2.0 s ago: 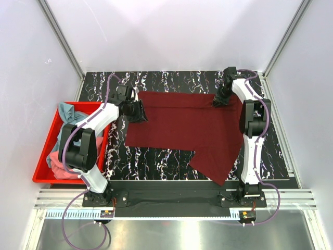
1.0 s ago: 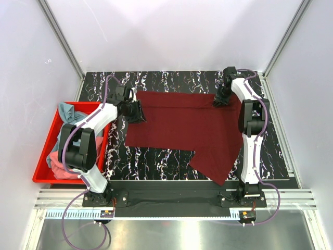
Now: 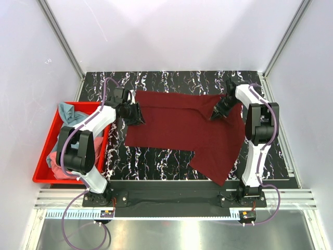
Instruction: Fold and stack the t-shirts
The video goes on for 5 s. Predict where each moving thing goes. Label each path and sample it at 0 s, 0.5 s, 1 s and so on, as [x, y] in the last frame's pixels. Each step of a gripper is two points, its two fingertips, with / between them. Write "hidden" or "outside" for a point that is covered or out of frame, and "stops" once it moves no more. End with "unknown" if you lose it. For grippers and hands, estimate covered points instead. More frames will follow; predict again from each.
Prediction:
robot's left gripper: [140, 124]/[144, 123] [140, 121]/[145, 119] [143, 107]/[148, 105] [144, 102]/[148, 99] [143, 104]/[147, 101] [141, 99]/[146, 96] [133, 110]/[139, 108] [125, 148]/[132, 146] [126, 147]/[133, 144] [131, 142]/[132, 142] [123, 135]/[123, 135]
robot's right gripper: [211, 120]/[211, 120] [218, 106]/[223, 111] [231, 96]/[237, 100] [231, 89]/[236, 94] [239, 91]/[239, 91] [238, 86]/[242, 91] [225, 106]/[233, 110] [217, 139]/[225, 143] [219, 140]/[227, 144] [219, 139]/[226, 143] [218, 150]/[225, 154]

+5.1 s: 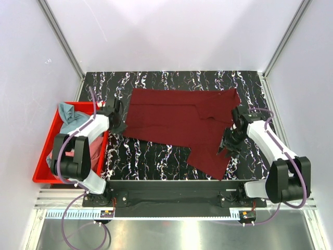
robot's left gripper: [122, 132]/[122, 132] [124, 129]/[124, 129] [126, 127]/[126, 127] [127, 126]/[127, 126] stops
robot's right gripper: [218, 153]/[224, 157] [215, 171]/[222, 175] [215, 170]/[219, 173] [206, 142]/[210, 145] [211, 148]/[215, 151] [209, 153]/[214, 157] [209, 155]/[212, 157] [209, 154]/[214, 157] [209, 154]/[214, 157] [216, 142]/[222, 146] [213, 143]/[217, 145]

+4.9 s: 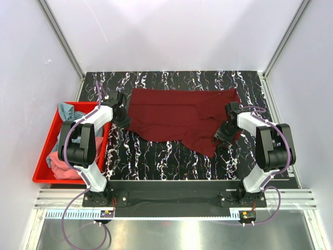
dark red t-shirt: [187, 118] [187, 118] [187, 119] [187, 124] [187, 127] [187, 120] [187, 115] stops
robot's left gripper: [129, 126]/[129, 126] [129, 126]/[129, 126] [128, 130]/[128, 130] [123, 138]/[123, 138] [121, 140]/[121, 140] [125, 117]/[125, 117] [128, 108]/[128, 108] [127, 109]/[127, 109] [127, 109]/[128, 109] [126, 107]/[131, 104] [136, 117]/[140, 115]
robot's right gripper: [214, 143]/[218, 146] [213, 145]/[213, 145] [223, 146]/[223, 146] [228, 157]/[228, 157] [230, 158]/[230, 158] [231, 128]/[231, 128] [233, 112]/[233, 112] [229, 108]/[229, 108] [227, 108]/[227, 108] [224, 105]/[227, 108] [226, 98]/[233, 106]

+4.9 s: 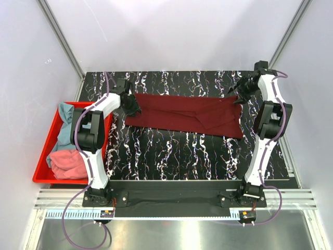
robot's left gripper: [136, 116]/[141, 113] [135, 122]/[138, 120] [135, 122]/[138, 120] [135, 122]/[138, 121] [135, 122]/[138, 121] [135, 122]/[138, 121] [135, 122]/[138, 121] [134, 122]/[137, 121] [132, 123]/[135, 122] [131, 125]/[135, 124] [134, 134]/[138, 132]
robot's right gripper: [227, 95]/[233, 103] [210, 121]/[215, 125] [211, 120]/[217, 126] [213, 122]/[215, 124] [212, 124]/[216, 128] [214, 124]/[215, 125] [213, 114]/[213, 114] [207, 92]/[213, 97] [216, 110]/[222, 114] [217, 120]/[225, 124] [218, 120]/[227, 124]

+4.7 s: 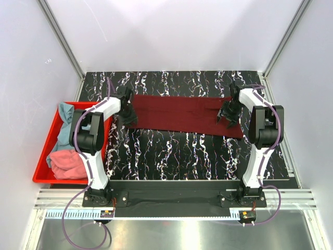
dark red t-shirt: [187, 115] [185, 118] [184, 120] [184, 120] [182, 122] [180, 124] stops
robot's left gripper: [132, 127]/[136, 125] [139, 144]/[143, 143] [151, 148]/[158, 148] [156, 133]/[162, 136] [155, 138]/[161, 140] [173, 151]/[180, 151] [167, 99]/[171, 99] [173, 104]/[176, 103] [173, 104]/[176, 101] [172, 104]/[175, 101] [173, 101]/[174, 101]
robot's right gripper: [218, 124]/[227, 128] [217, 113]/[226, 117] [211, 103]/[221, 106] [209, 104]/[219, 109] [207, 105]/[217, 109] [198, 99]/[208, 102] [207, 99]/[220, 104] [208, 109]/[221, 114] [210, 108]/[222, 113] [211, 109]/[224, 114] [212, 110]/[225, 115]

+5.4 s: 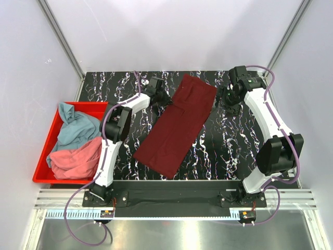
dark red t-shirt: [178, 126] [178, 126] [178, 126] [178, 126] [178, 126] [178, 126] [178, 126] [178, 126] [178, 126] [179, 125] [185, 124]
robot's left gripper: [172, 102]/[172, 102] [172, 100]/[172, 100] [173, 105]/[173, 105] [173, 106]/[173, 105] [172, 105]/[172, 105] [174, 104]/[175, 104] [170, 106]/[172, 105] [165, 110]/[167, 109] [154, 118]/[160, 118] [155, 152]/[161, 153] [174, 159]/[180, 160]
robot's right gripper: [212, 111]/[225, 116] [211, 113]/[223, 118] [211, 114]/[223, 119] [210, 115]/[223, 120] [206, 113]/[218, 118] [205, 113]/[217, 119] [205, 114]/[217, 120] [204, 115]/[215, 121] [198, 106]/[208, 111] [185, 122]/[196, 124] [188, 116]/[199, 116]

